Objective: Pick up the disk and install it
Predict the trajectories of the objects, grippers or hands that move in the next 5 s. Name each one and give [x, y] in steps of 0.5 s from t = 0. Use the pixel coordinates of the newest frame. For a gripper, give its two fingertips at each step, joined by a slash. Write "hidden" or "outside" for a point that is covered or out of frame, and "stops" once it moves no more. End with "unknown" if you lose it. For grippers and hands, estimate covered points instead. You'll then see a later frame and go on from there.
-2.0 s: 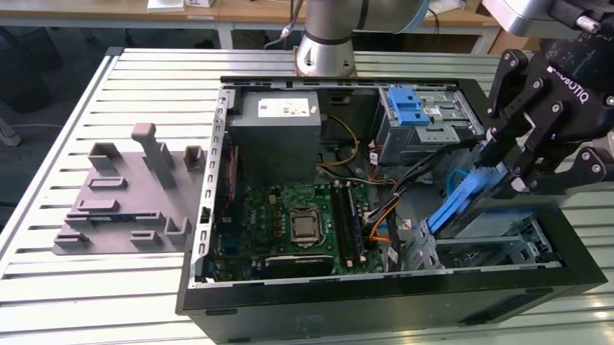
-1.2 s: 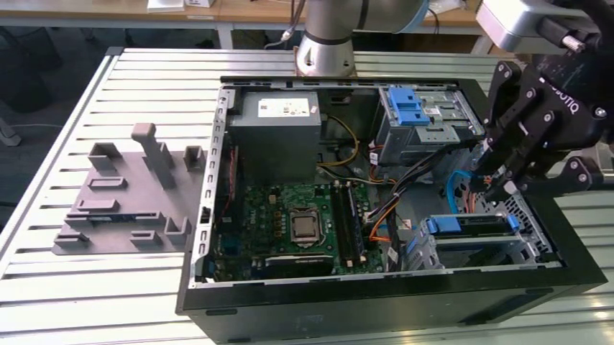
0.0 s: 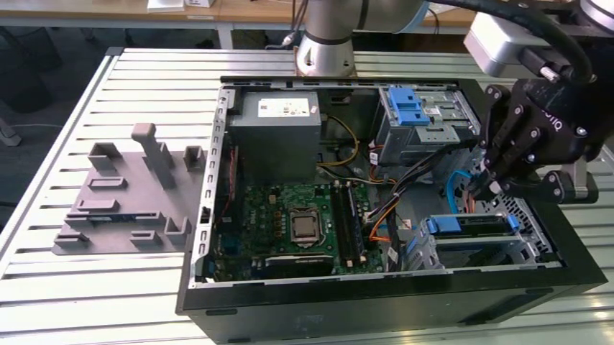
gripper: [481, 194]/[481, 195] [479, 196]/[479, 197] [477, 198]/[477, 199] [476, 200]/[476, 200] [477, 201]/[478, 201] [487, 200]/[487, 201] [497, 200]/[498, 200] [505, 199]/[505, 199] [511, 195]/[511, 196] stops

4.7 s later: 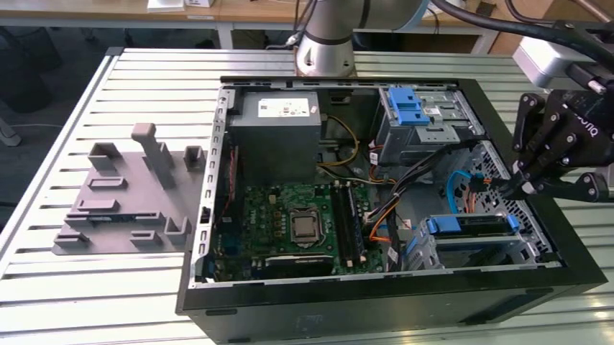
gripper: [512, 194]/[512, 195] [510, 190]/[510, 190] [513, 188]/[513, 188] [512, 187]/[512, 187] [510, 184]/[510, 184] [508, 181]/[508, 182] [506, 180]/[507, 181] [501, 174]/[505, 183] [497, 169]/[502, 182] stops

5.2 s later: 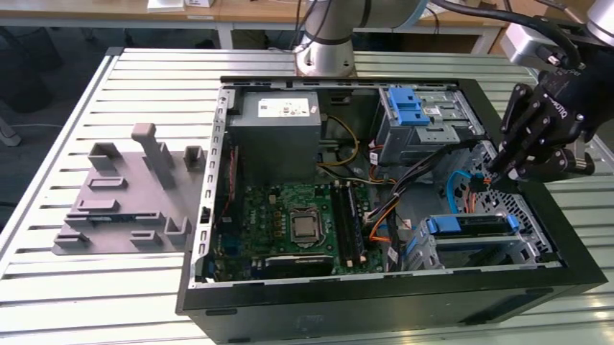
gripper: [496, 172]/[501, 185] [497, 176]/[503, 189] [496, 176]/[501, 189] [497, 179]/[500, 186] [496, 183]/[498, 187] [496, 186]/[498, 191] [497, 189]/[499, 193] [496, 192]/[499, 196] [496, 194]/[498, 198] [497, 196]/[500, 201] [497, 200]/[500, 205]

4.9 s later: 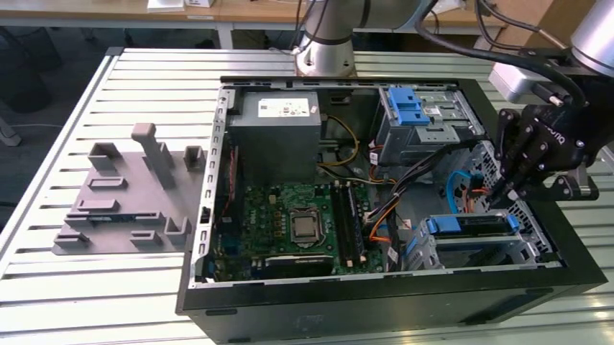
gripper: [497, 199]/[500, 204] [493, 202]/[496, 207] [491, 204]/[493, 209] [491, 206]/[493, 210] stops

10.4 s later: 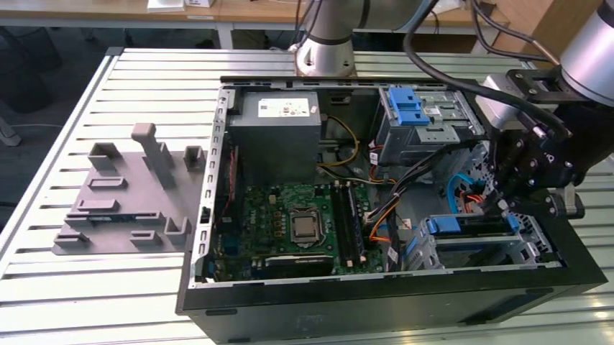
gripper: [491, 210]/[491, 210] [485, 210]/[485, 210] [484, 209]/[484, 210] [484, 205]/[484, 206] [482, 203]/[482, 203] [485, 196]/[485, 197] [483, 192]/[483, 192] [481, 187]/[482, 188] [476, 177]/[479, 184] [475, 177]/[480, 187] [474, 179]/[479, 189]

